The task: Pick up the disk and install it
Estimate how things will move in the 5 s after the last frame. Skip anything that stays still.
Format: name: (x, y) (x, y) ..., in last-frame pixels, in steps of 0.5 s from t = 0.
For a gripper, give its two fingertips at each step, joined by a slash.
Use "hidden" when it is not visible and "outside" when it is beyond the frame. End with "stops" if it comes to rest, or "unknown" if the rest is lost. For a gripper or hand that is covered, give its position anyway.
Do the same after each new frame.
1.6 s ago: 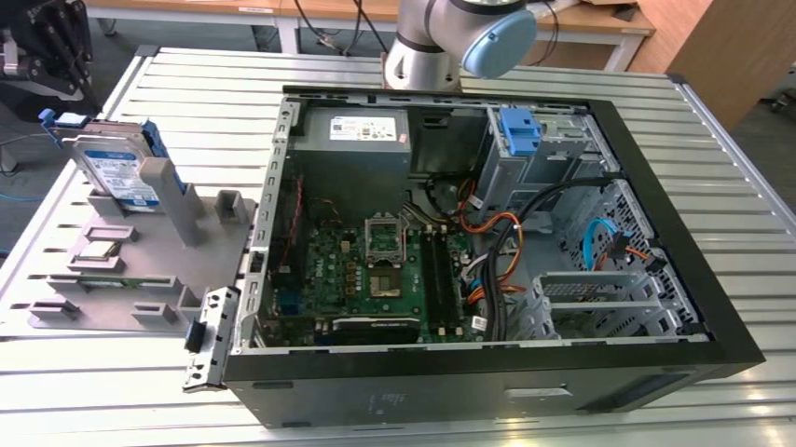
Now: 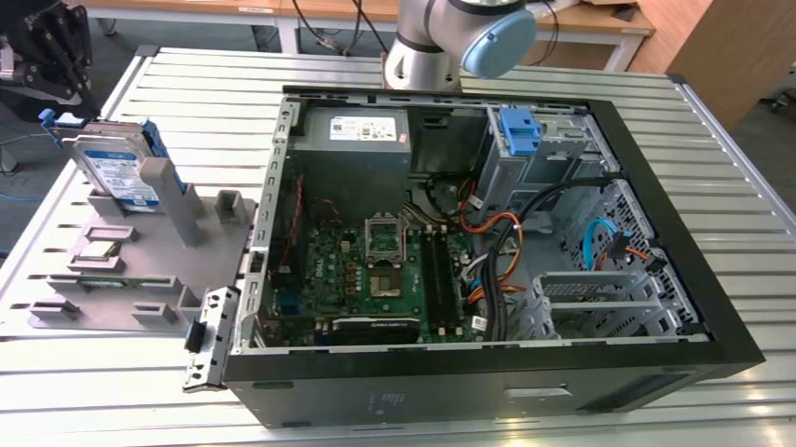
gripper: (90, 126)/(90, 127) (90, 127)/(90, 127) (91, 127)/(91, 128) (91, 128)/(91, 128) (93, 125)/(89, 131) (97, 116)/(85, 138) (98, 113)/(83, 141) (101, 118)/(86, 145) (104, 122)/(89, 149) stops

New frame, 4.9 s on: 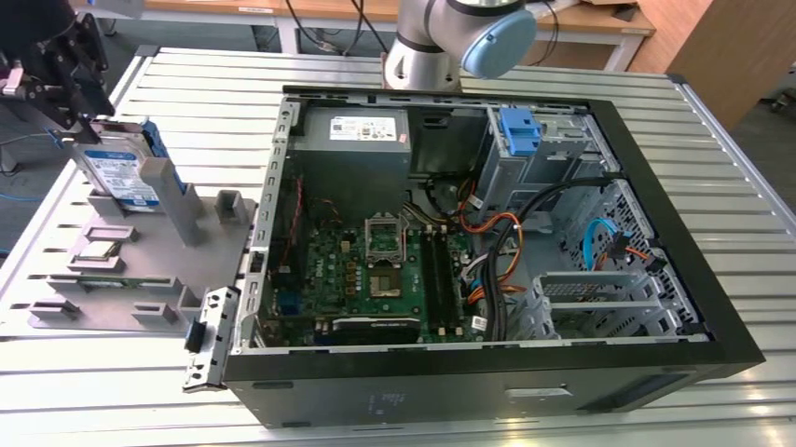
gripper: (106, 125)/(91, 152) (107, 127)/(92, 154) (107, 128)/(93, 155) (109, 130)/(94, 157) (111, 133)/(96, 160) (112, 136)/(98, 162) (114, 138)/(99, 164) stops

